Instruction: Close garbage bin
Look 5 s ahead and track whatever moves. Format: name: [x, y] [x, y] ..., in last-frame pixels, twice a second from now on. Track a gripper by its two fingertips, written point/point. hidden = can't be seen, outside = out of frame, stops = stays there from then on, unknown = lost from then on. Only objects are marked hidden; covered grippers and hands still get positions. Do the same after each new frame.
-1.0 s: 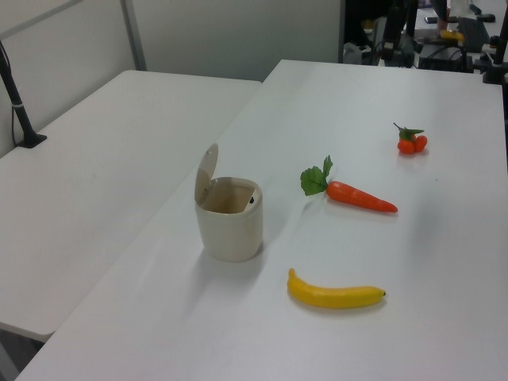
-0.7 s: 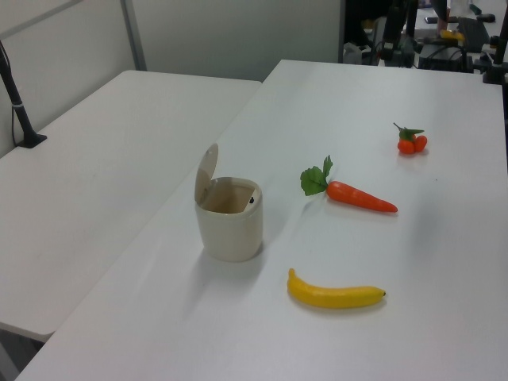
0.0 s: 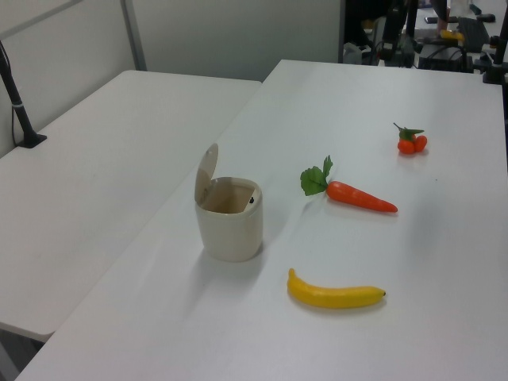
gripper: [390, 52]/[386, 60] [387, 58]/[385, 60] [386, 59]/[386, 59] [384, 62]/[384, 63] [352, 73]/[352, 73] [310, 71]/[310, 71] [257, 84]/[257, 84] [223, 115]/[223, 115] [205, 133]/[205, 133] [203, 140]/[202, 140] [204, 145]/[204, 145]

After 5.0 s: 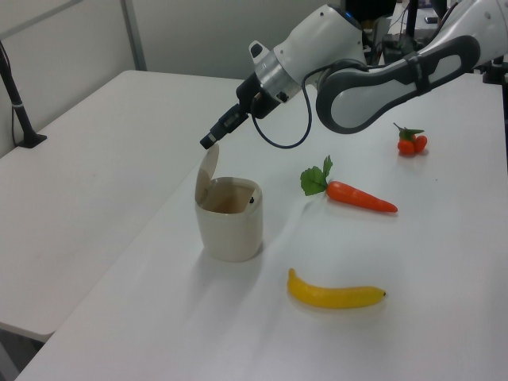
gripper: [204, 145]/[204, 145] [217, 152]/[217, 152] [236, 172]/[236, 172] [247, 188]/[247, 188] [248, 190]/[248, 190] [249, 190]/[249, 191] [250, 191]/[250, 191] [250, 190]/[250, 190] [261, 161]/[261, 162] [308, 115]/[297, 124] [365, 69]/[346, 84]

